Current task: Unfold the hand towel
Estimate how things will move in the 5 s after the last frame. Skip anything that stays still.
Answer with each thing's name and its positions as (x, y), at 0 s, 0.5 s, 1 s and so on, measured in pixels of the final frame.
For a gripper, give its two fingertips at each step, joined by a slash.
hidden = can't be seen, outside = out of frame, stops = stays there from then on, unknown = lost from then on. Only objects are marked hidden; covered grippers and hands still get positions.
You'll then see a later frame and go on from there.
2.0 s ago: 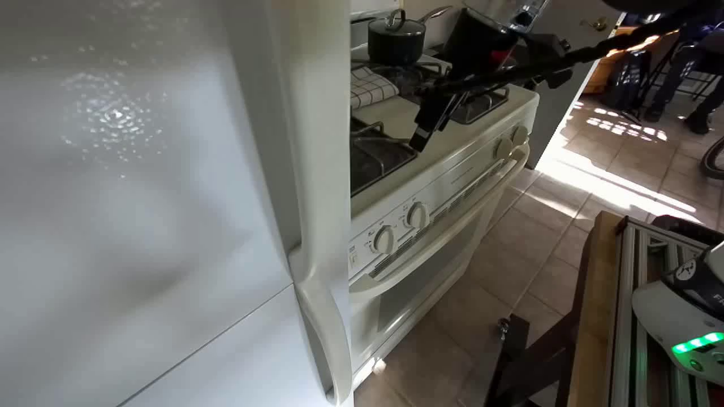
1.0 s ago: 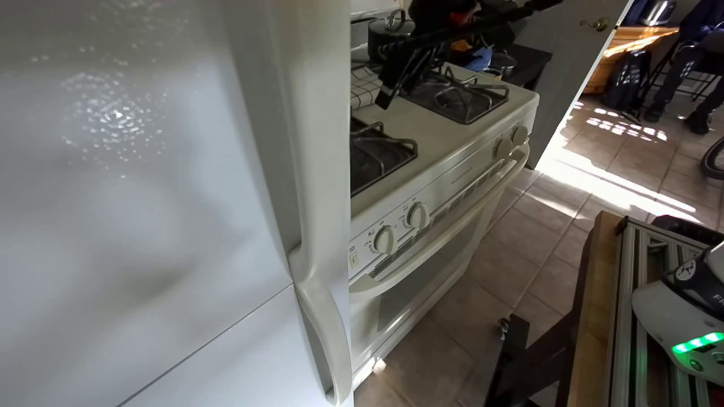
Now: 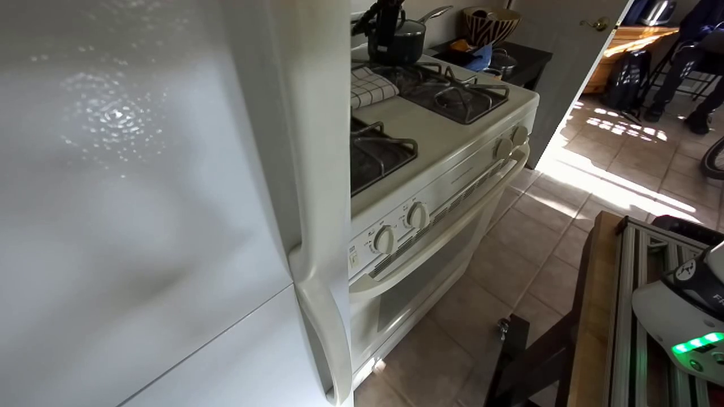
gripper: (379, 38)/(380, 61) (378, 38)/(378, 61) (363, 35)/(361, 56) (338, 48)/(337, 66) (330, 50)/(334, 67) (337, 58)/(342, 73) (340, 68)/(344, 81) (339, 78)/(341, 85) (336, 76)/(337, 81) (334, 70)/(337, 83) (334, 78)/(337, 88)

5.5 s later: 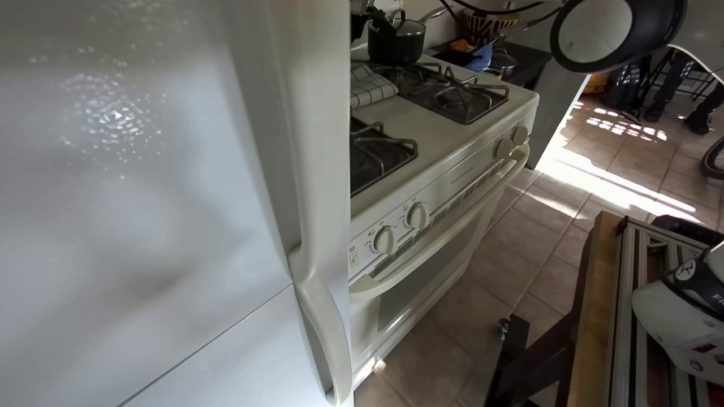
white checkered hand towel: (361, 86) (362, 84) (363, 84) (367, 83) (370, 83) (375, 86) (380, 96) stops
gripper: (335, 83)/(335, 84) (338, 70)/(338, 71) (361, 65)/(362, 66) (371, 61)/(371, 61) (376, 61)/(377, 62) (388, 61)/(389, 61) (407, 69)/(409, 70) (414, 66)/(422, 69) (377, 64)/(386, 74) (355, 66)/(362, 80) (350, 63)/(357, 78)

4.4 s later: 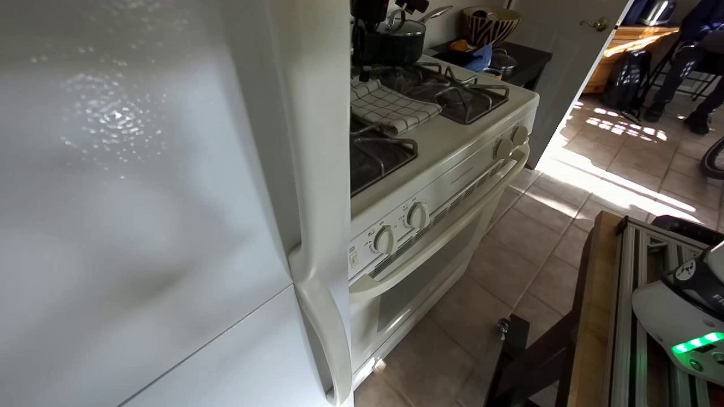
gripper: (357, 67)/(365, 81) (351, 64)/(358, 79) (344, 69)/(349, 85) (333, 74)/(336, 90) (326, 83)/(329, 95) (325, 89)/(327, 95) (319, 82)/(323, 95) (321, 90)/(323, 96) stops

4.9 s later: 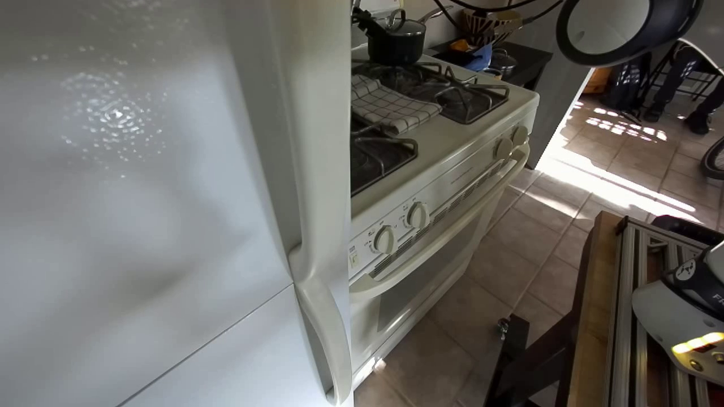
gripper: (324, 89)/(324, 91) (324, 90)/(325, 92) (328, 77)/(331, 85) (331, 78)/(333, 86) (331, 85)/(334, 95) (331, 90)/(332, 90) (342, 79)/(342, 80) (367, 68)/(367, 69) (378, 64)/(378, 64) (390, 62)/(390, 62) (390, 62)/(390, 63)

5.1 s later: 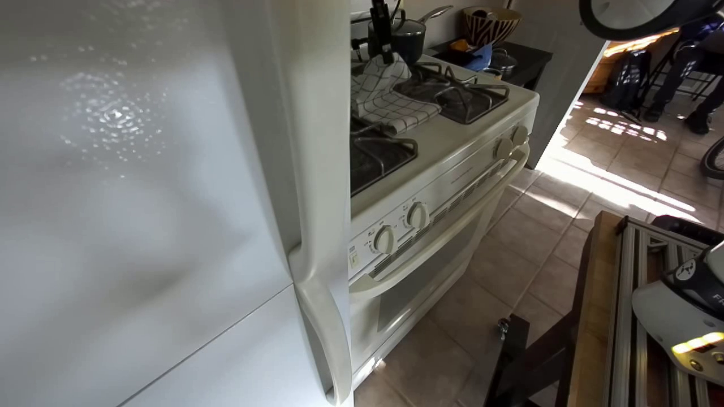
white checkered hand towel: (385, 95) (390, 93) (392, 95) (394, 98) (395, 99) (397, 99) (403, 102) (411, 108) (418, 114) (422, 123) (423, 128)
gripper: (391, 62)/(391, 63) (421, 41)/(421, 41) (441, 40)/(441, 40) (441, 67)/(442, 66) (433, 80)/(434, 80) (444, 81)/(445, 81) (477, 85)/(479, 84) (499, 113)/(500, 112) (512, 117)/(513, 117) (515, 124)/(530, 122) (495, 110)/(539, 103)

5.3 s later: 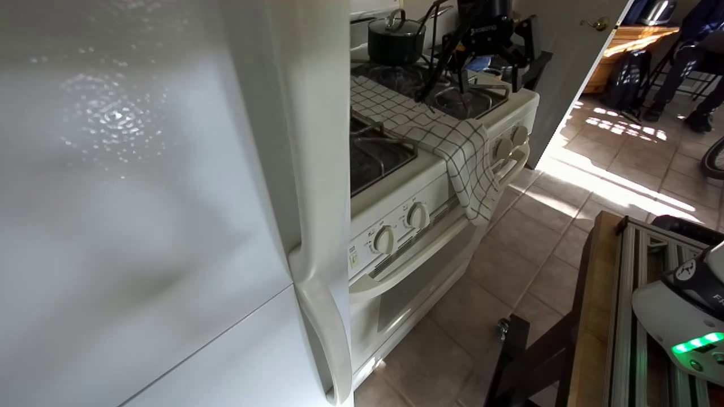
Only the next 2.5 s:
gripper: (469, 92)/(517, 90) (434, 67)/(475, 74) (412, 46)/(446, 57) (390, 24)/(416, 40) (383, 17)/(407, 34) unknown

